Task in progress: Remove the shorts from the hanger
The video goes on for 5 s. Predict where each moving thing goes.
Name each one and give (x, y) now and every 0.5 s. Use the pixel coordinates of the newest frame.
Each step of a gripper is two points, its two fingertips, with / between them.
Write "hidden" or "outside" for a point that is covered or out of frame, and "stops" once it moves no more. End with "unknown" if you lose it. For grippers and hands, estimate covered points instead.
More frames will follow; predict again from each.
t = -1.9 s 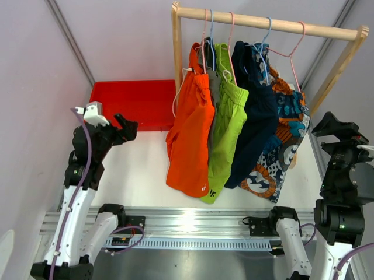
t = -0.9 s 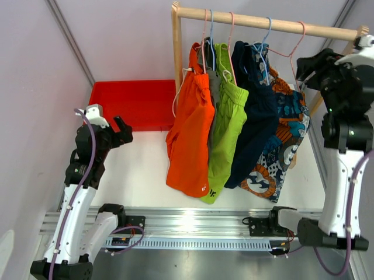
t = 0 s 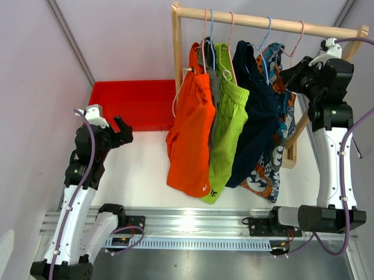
patterned shorts: (271, 125) (276, 121) (289, 125) (290, 141) (289, 145) (288, 148) (282, 155) (280, 157) (268, 169) (249, 189) (220, 194)
navy shorts: (251, 116) (251, 116) (251, 117) (251, 117) (251, 117) (251, 117) (251, 117) (251, 117) (246, 117) (242, 116) (240, 116)
lime green shorts: (224, 124) (224, 125) (223, 125) (223, 125) (223, 125) (223, 125) (223, 125) (223, 125) (223, 125) (223, 120) (222, 116)
pink wire hanger: (288, 63) (301, 60) (334, 72) (329, 89) (327, 94) (325, 96) (314, 115) (307, 136) (314, 113) (311, 90) (307, 79)
robot's left gripper: (110, 133)/(131, 127) (133, 124)/(154, 126) (211, 119)/(232, 138) (271, 167)/(286, 193) (287, 164)/(302, 187) (290, 180)/(290, 180) (269, 227)/(269, 227) (284, 188)/(284, 188) (258, 201)/(258, 201) (220, 232)/(220, 232) (187, 175)/(187, 175)
robot's right gripper: (283, 73)/(283, 73) (295, 72)/(295, 72) (326, 86)/(326, 86) (316, 98)/(316, 98) (314, 103)/(315, 103) (314, 103)/(314, 103) (309, 112)/(309, 112) (299, 133)/(299, 133) (305, 118)/(305, 118) (305, 71)/(305, 71) (302, 82)/(302, 82)

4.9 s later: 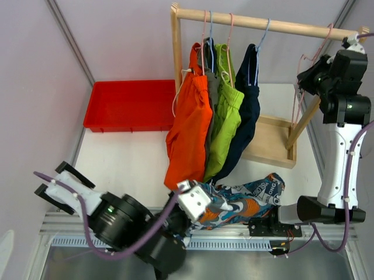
patterned shorts: (235, 203) (185, 171) (158, 132) (136, 94) (139, 95) (146, 113) stops
navy shorts: (239, 116) (242, 116) (241, 122) (241, 127) (241, 127) (241, 127) (241, 127) (241, 127) (243, 127) (252, 128) (257, 131)
lime green shorts: (222, 116) (223, 117) (222, 123) (221, 127) stops
orange shorts: (189, 127) (190, 118) (189, 125) (188, 131) stops
pink wire hanger: (307, 77) (309, 84) (307, 86) (305, 86) (305, 85) (306, 86) (303, 84) (301, 85) (304, 86) (306, 86) (310, 85)
blue wire hanger: (255, 63) (255, 69) (255, 69) (255, 69) (255, 69) (255, 69) (255, 69) (255, 69) (261, 69) (275, 71) (283, 76)
robot's left gripper: (200, 200)/(200, 200) (160, 124)/(160, 124) (134, 72)/(134, 72) (99, 24)/(99, 24) (116, 41)/(116, 41) (116, 74)/(136, 70) (117, 100)/(140, 98) (120, 114)/(142, 112) (123, 114)/(145, 113) (186, 106)/(208, 125) (252, 147)/(268, 172)
robot's right gripper: (301, 76)/(302, 76) (292, 88)/(307, 97) (282, 106)/(301, 118) (277, 117)/(296, 128) (272, 121)/(291, 131) (285, 115)/(307, 125) (278, 88)/(297, 96) (246, 75)/(262, 79) (255, 75)/(255, 75) (279, 75)/(279, 75) (275, 83)/(276, 83)

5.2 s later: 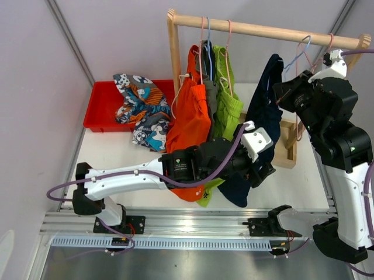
navy shorts: (257, 133) (258, 133) (256, 138) (247, 149) (245, 163) (241, 162) (202, 161) (166, 147) (136, 95) (131, 100) (134, 105)
lime green shorts: (221, 127) (221, 127) (221, 127) (221, 127) (221, 127) (221, 126) (221, 122) (220, 120) (216, 127) stops
orange shorts: (188, 131) (188, 131) (188, 131) (188, 131) (188, 131) (188, 130) (188, 122) (187, 118) (183, 128) stops
blue wire hanger: (283, 79) (285, 80) (282, 87) (281, 101) (300, 130) (305, 98) (295, 92) (287, 87) (284, 85) stops
robot's left gripper: (258, 144)/(275, 169) (275, 155)/(275, 155) (261, 175)/(261, 176) (248, 199)/(249, 200) (263, 154)/(263, 155) (255, 199)/(255, 199) (201, 166)/(202, 166) (146, 84)/(146, 84) (108, 21)/(109, 21) (108, 35)/(109, 35) (116, 89)/(136, 85)
robot's right gripper: (277, 85)/(277, 85) (279, 86)/(279, 86) (275, 88)/(275, 88) (279, 90)/(279, 90) (296, 120)/(296, 120) (301, 79)/(301, 79) (281, 70)/(281, 70) (273, 87)/(293, 95) (263, 114)/(284, 122) (258, 121)/(278, 128) (262, 90)/(282, 91)

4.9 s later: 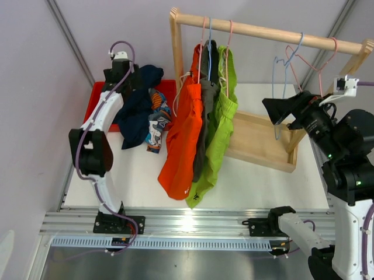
lime green shorts: (216, 128) (216, 128) (216, 128) (222, 126) (240, 122) (249, 125) (252, 127) (252, 129) (252, 135) (246, 148) (238, 167)
olive grey shorts: (205, 112) (205, 112) (205, 112) (206, 111) (213, 111) (214, 110) (214, 110) (214, 110) (214, 110) (213, 109) (211, 107)
orange shorts: (183, 131) (183, 131) (183, 131) (187, 130) (189, 129) (194, 128) (198, 127) (198, 127) (198, 127) (197, 127) (195, 125)
pink wire hanger: (226, 66) (226, 66) (226, 66) (228, 66) (263, 62) (270, 65) (269, 69) (272, 73) (275, 89) (283, 114) (277, 99)
robot's left gripper: (117, 87)/(137, 83) (113, 100)/(136, 97) (116, 128)/(138, 127) (118, 128)/(140, 127) (171, 108)/(193, 122) (242, 138)/(257, 162) (252, 142)/(266, 163) (259, 154)/(259, 154) (245, 200)/(245, 200) (253, 142)/(253, 142) (241, 199)/(241, 199)
robot's right gripper: (264, 98)/(284, 99) (224, 69)/(243, 69) (220, 70)/(232, 70) (222, 74)/(222, 74) (254, 69)/(254, 69) (262, 75)/(263, 75) (261, 76)/(262, 77) (263, 79)/(264, 79) (267, 85)/(267, 85) (279, 119)/(279, 119) (276, 84)/(276, 84)

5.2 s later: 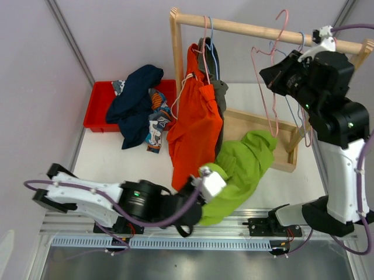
lime green shorts: (235, 175) (183, 155) (111, 124) (112, 90) (109, 84) (116, 92) (119, 95) stops
olive grey shorts: (210, 106) (207, 93) (186, 100) (189, 100) (187, 101) (186, 101) (186, 101) (186, 101) (186, 101) (186, 102) (206, 113)
orange shorts: (195, 124) (190, 98) (161, 113) (160, 114) (159, 114) (159, 114) (159, 114) (159, 114) (159, 114) (161, 114) (167, 112)
blue wire hanger: (290, 80) (283, 83) (291, 73) (296, 79) (294, 82) (292, 82) (292, 81) (293, 82) (288, 82) stops
pink wire hanger: (268, 76) (273, 83) (261, 79) (265, 83) (265, 83) (264, 82) (263, 82) (264, 83) (269, 80) (265, 80) (264, 81)
blue wire hanger: (212, 58) (211, 57) (202, 61) (203, 61) (203, 61) (203, 61) (203, 61) (203, 61) (203, 61) (199, 60) (213, 62)
pink wire hanger: (202, 60) (200, 59) (192, 59) stops
robot's left gripper: (207, 189)/(207, 189) (142, 122)/(143, 122) (100, 52)/(100, 52) (84, 20)/(85, 20) (73, 8)/(73, 8) (102, 71)/(121, 65) (100, 91)/(123, 86) (111, 131)/(132, 127) (113, 130)/(134, 127) stops
robot's right gripper: (264, 72)/(264, 72) (267, 83)/(267, 83) (255, 103)/(275, 111) (251, 123)/(270, 131) (248, 126)/(266, 132) (244, 119)/(261, 119) (225, 98)/(238, 91) (188, 66)/(199, 65) (178, 58)/(188, 58) (179, 60)/(182, 60) (203, 68)/(205, 68)

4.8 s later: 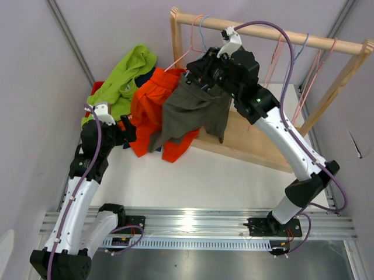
olive grey shorts: (195, 106) (220, 121) (225, 119) (212, 113) (213, 112) (217, 117) (219, 119) (217, 136) (214, 160) (204, 173) (188, 181)
orange shorts: (164, 113) (172, 110) (175, 111) (175, 116) (177, 127) (177, 127) (178, 126) (180, 124) (178, 124) (179, 122) (180, 121)
blue wire hanger: (206, 62) (223, 63) (221, 64) (209, 61) (210, 46) (217, 53) (220, 56) (220, 65) (216, 67) (216, 73) (211, 75)
robot's left gripper: (113, 130)/(135, 127) (127, 126)/(149, 128) (177, 109)/(192, 128) (197, 127)/(210, 144) (205, 128)/(218, 146) (223, 126)/(235, 143) (231, 144)/(231, 144) (226, 176)/(226, 176) (224, 208)/(224, 208) (220, 192)/(220, 192) (201, 186)/(201, 186)
robot's right gripper: (189, 65)/(192, 65) (224, 67)/(225, 67) (226, 72)/(227, 73) (207, 69)/(207, 69) (214, 52)/(214, 52) (222, 59)/(222, 59) (226, 61)/(226, 61) (224, 65)/(225, 65) (240, 40)/(240, 40) (246, 45)/(246, 45) (266, 54)/(279, 62)

